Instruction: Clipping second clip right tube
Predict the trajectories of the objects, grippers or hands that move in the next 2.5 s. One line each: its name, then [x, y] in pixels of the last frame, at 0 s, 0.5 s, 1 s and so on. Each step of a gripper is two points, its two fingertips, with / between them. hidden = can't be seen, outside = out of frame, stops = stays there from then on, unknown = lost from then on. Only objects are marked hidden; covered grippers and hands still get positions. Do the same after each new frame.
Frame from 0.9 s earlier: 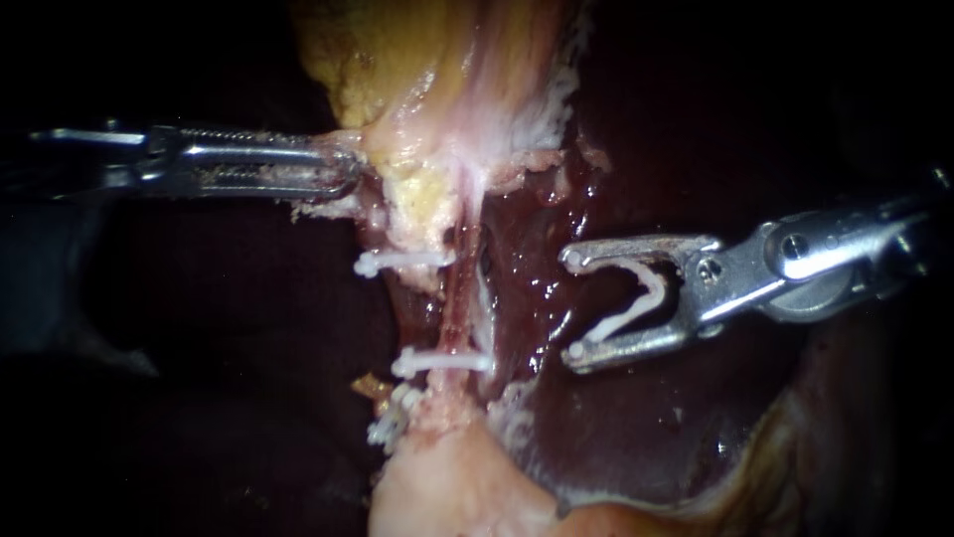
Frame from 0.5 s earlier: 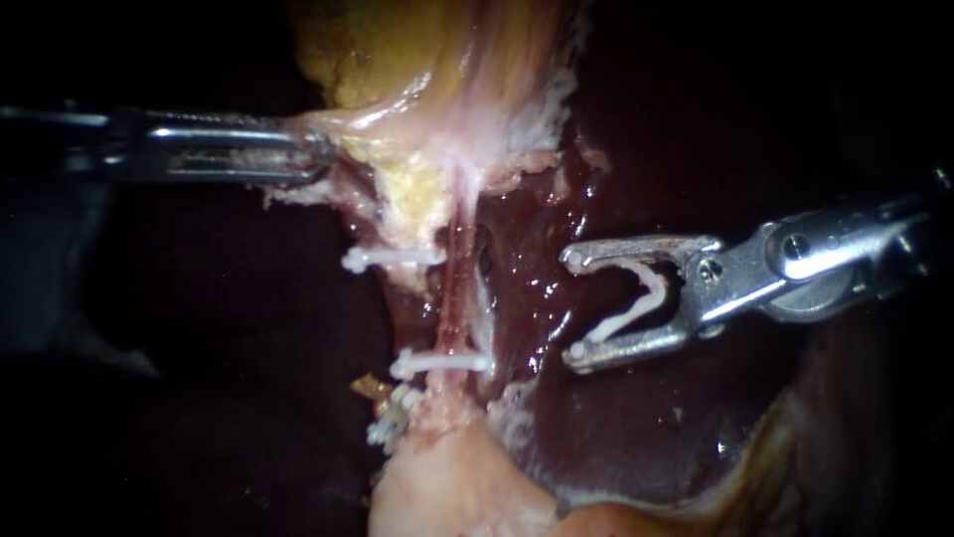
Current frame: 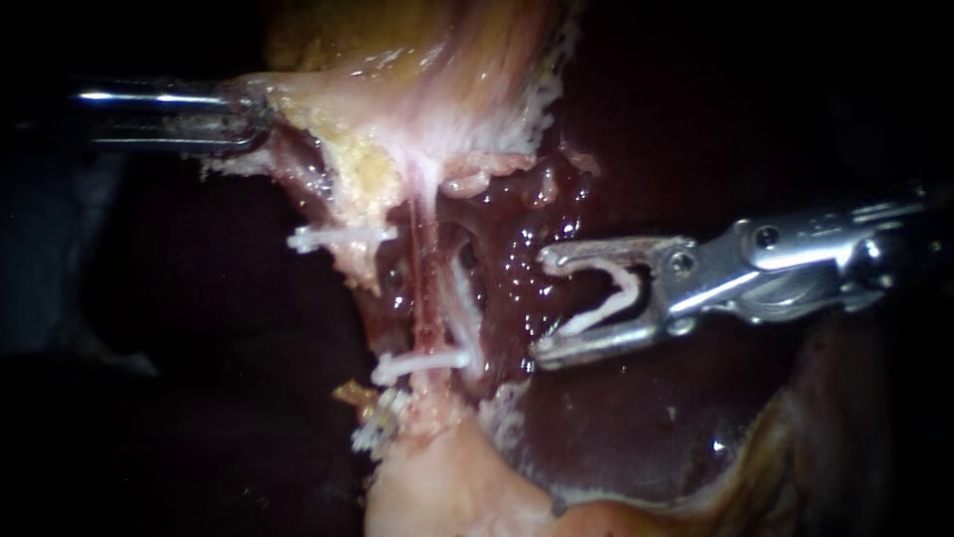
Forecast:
white surgical clip: [595, 298] [484, 328] [432, 343] [416, 413] [409, 398] [402, 383]
right gripper: [543, 257]/[537, 355] [447, 295]/[431, 385] [392, 313]/[376, 395] [361, 377]/[359, 468] [351, 379]/[350, 435] [341, 380]/[340, 401]

